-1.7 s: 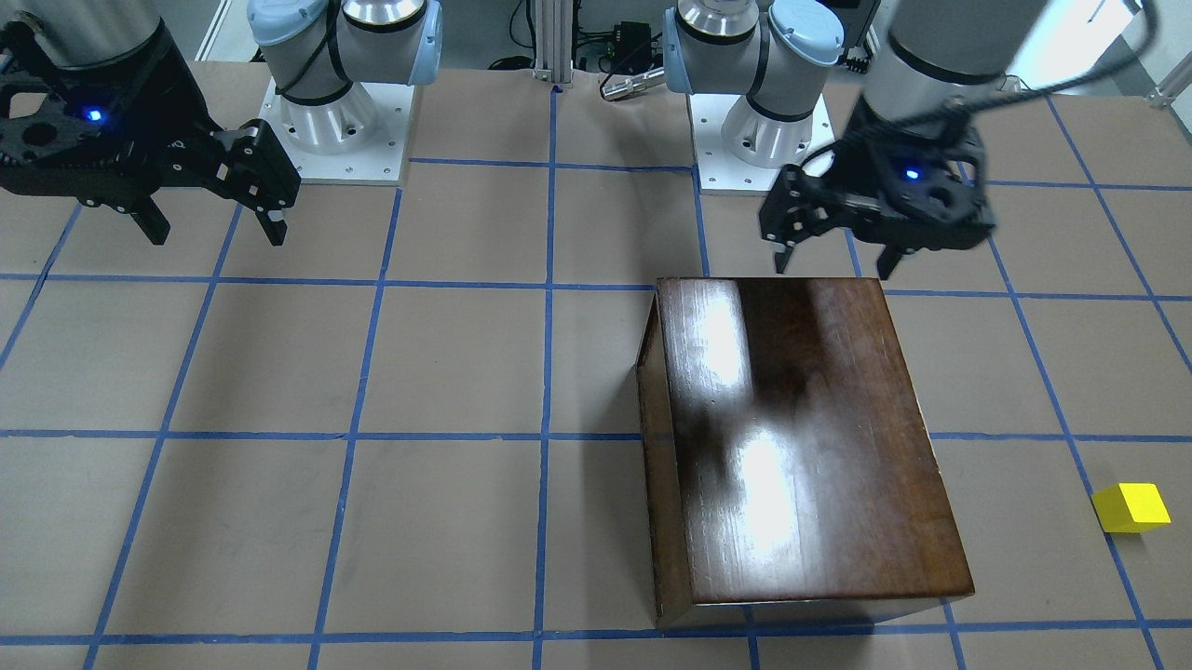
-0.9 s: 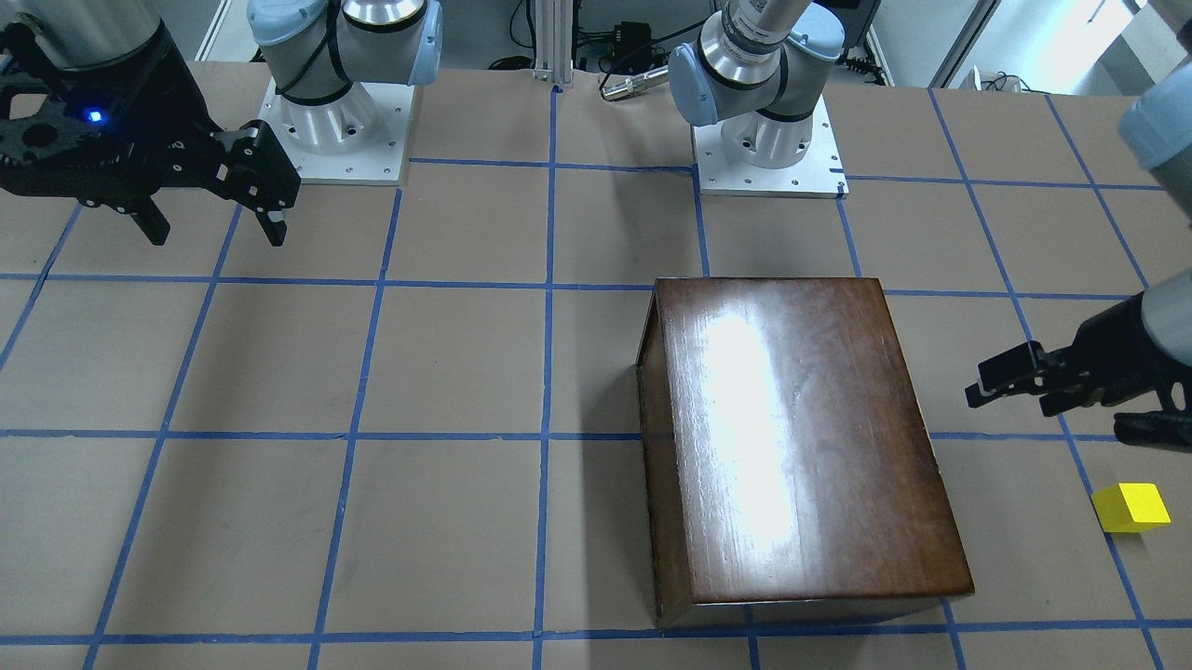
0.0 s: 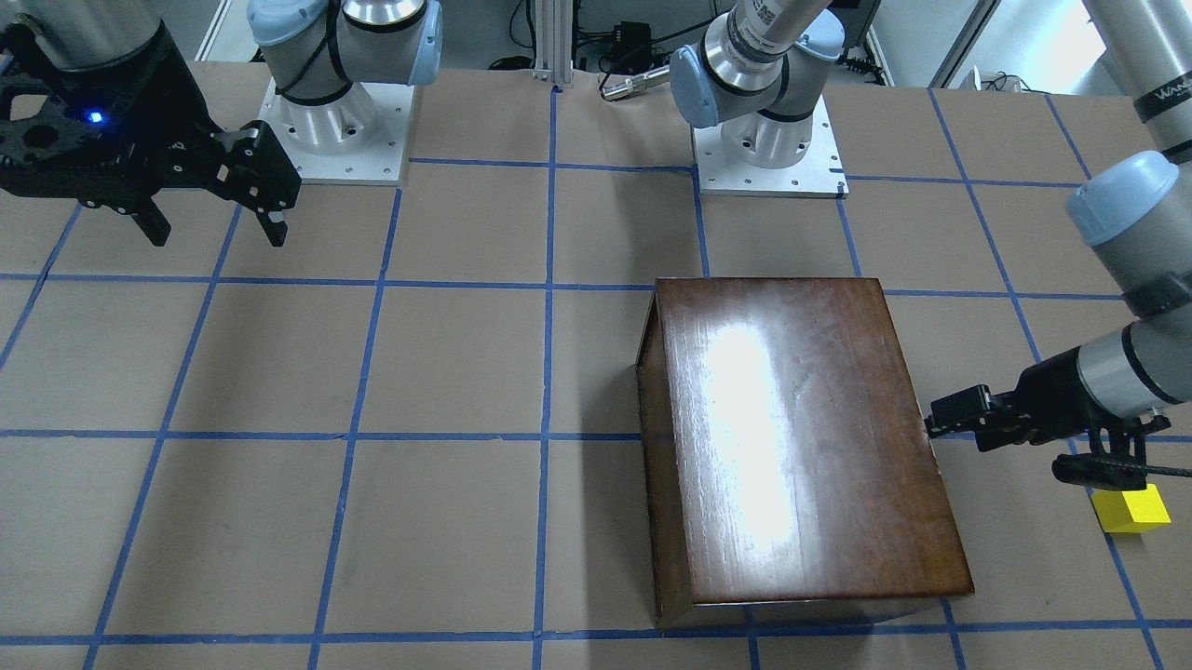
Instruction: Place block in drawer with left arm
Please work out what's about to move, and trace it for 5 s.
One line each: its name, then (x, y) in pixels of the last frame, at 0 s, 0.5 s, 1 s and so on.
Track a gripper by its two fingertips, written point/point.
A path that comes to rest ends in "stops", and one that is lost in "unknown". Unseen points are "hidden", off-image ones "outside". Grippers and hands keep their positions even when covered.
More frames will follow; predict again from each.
light wooden drawer with dark front: hidden hidden hidden (821, 441) (826, 441) (840, 441) (874, 441) (907, 441) (929, 441) stops
robot's left gripper: (974, 442)/(918, 432) (960, 447)/(907, 438) (956, 448)/(905, 439) (960, 450)/(909, 442) (968, 452)/(917, 444) (990, 451)/(939, 445) (1013, 448)/(964, 443) (1037, 440)/(991, 437) (1068, 434)/(1023, 434) (1079, 430)/(1032, 430) (1156, 410)/(1092, 399)

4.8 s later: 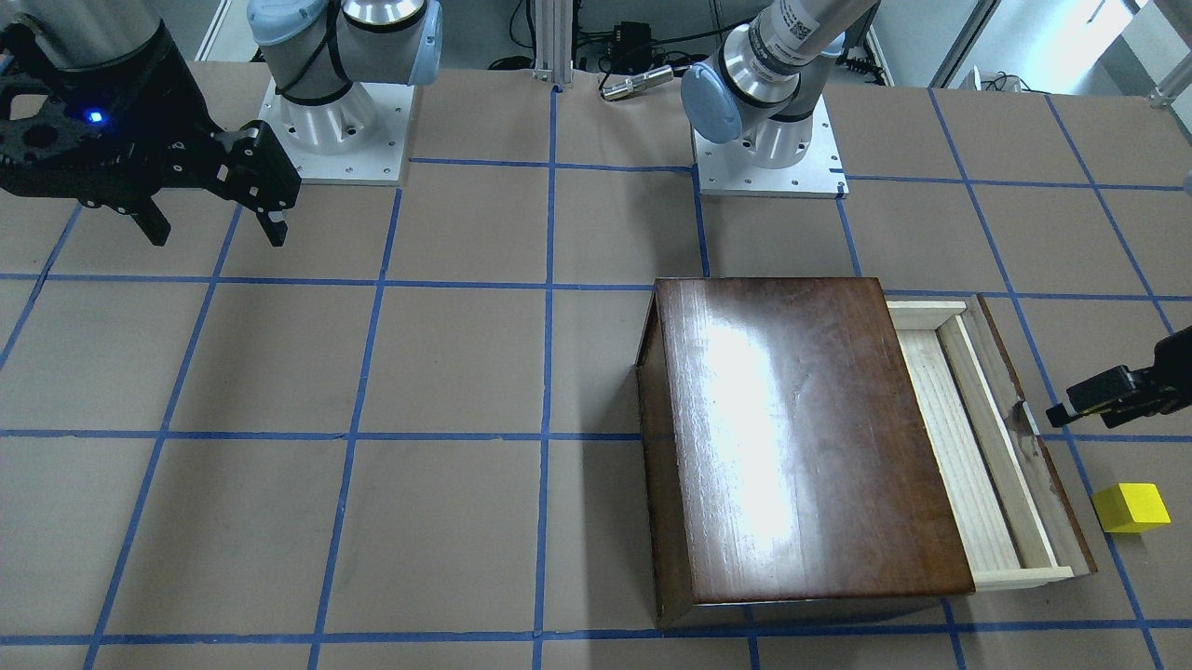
yellow block: (1130, 506) (1130, 506) (1130, 506) (1130, 506) (1130, 506) (1130, 506) (1130, 506) (1130, 507) (1129, 508) (1122, 480) (1113, 448)
robot's left gripper: (1114, 417)/(1061, 414) outside/(1123, 389) outside/(1131, 398) outside/(1140, 429) (1173, 525)/(1133, 459) (1149, 535)/(1116, 469) (1141, 544)/(1108, 479) (1135, 544)/(1105, 484) (1125, 534)/(1106, 497) (1146, 521)/(1127, 482) (1163, 474)/(1141, 431)

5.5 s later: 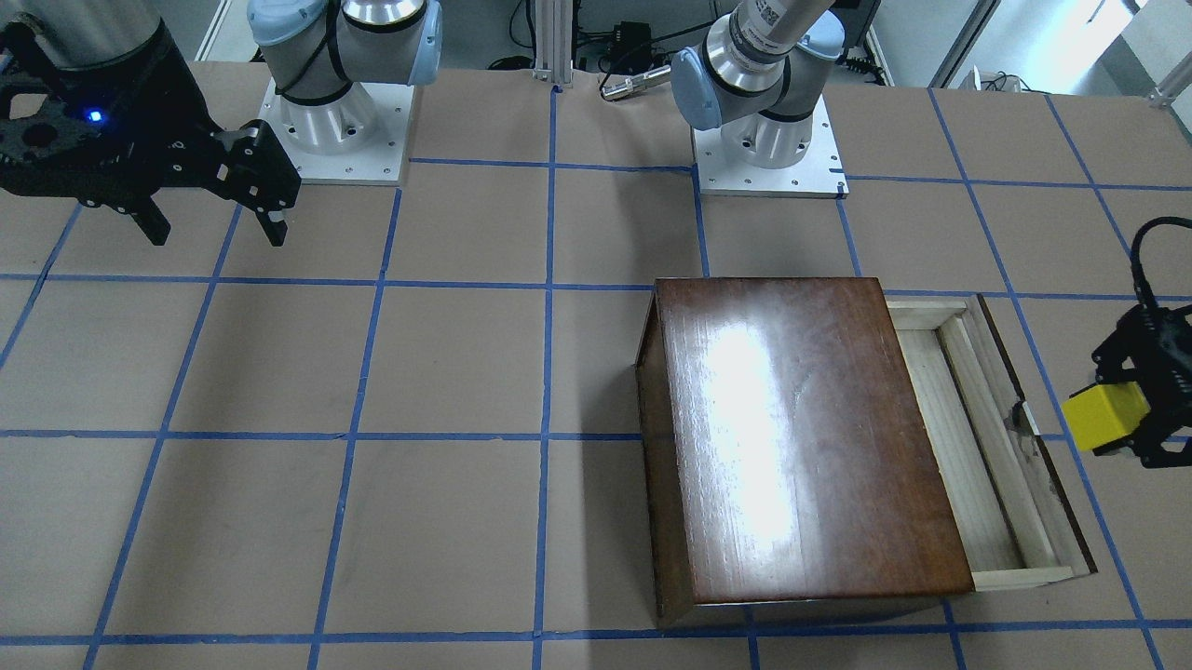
yellow block: (1105, 415) (1030, 415) (987, 415) (971, 415) (954, 415) stops
robot's left gripper: (1106, 450)/(1084, 403) (998, 445)/(982, 400) (965, 451)/(952, 408) (948, 446)/(938, 404) (934, 443)/(925, 402) (946, 453)/(931, 389) (967, 423)/(938, 349) (965, 366)/(908, 299) (903, 316)/(828, 264) (829, 281)/(743, 259) (842, 283)/(750, 279)

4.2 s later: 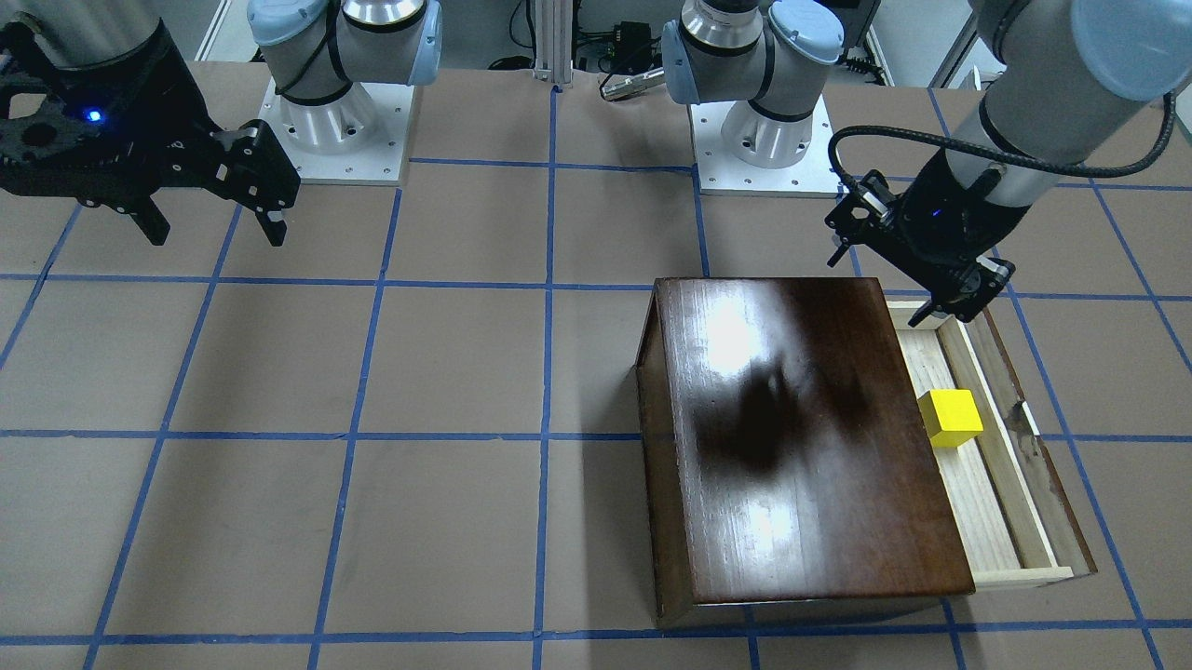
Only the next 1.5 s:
robot's left gripper: (869, 299)/(788, 259) (824, 271)/(736, 260) (855, 289)/(762, 287) (860, 276)/(769, 279)

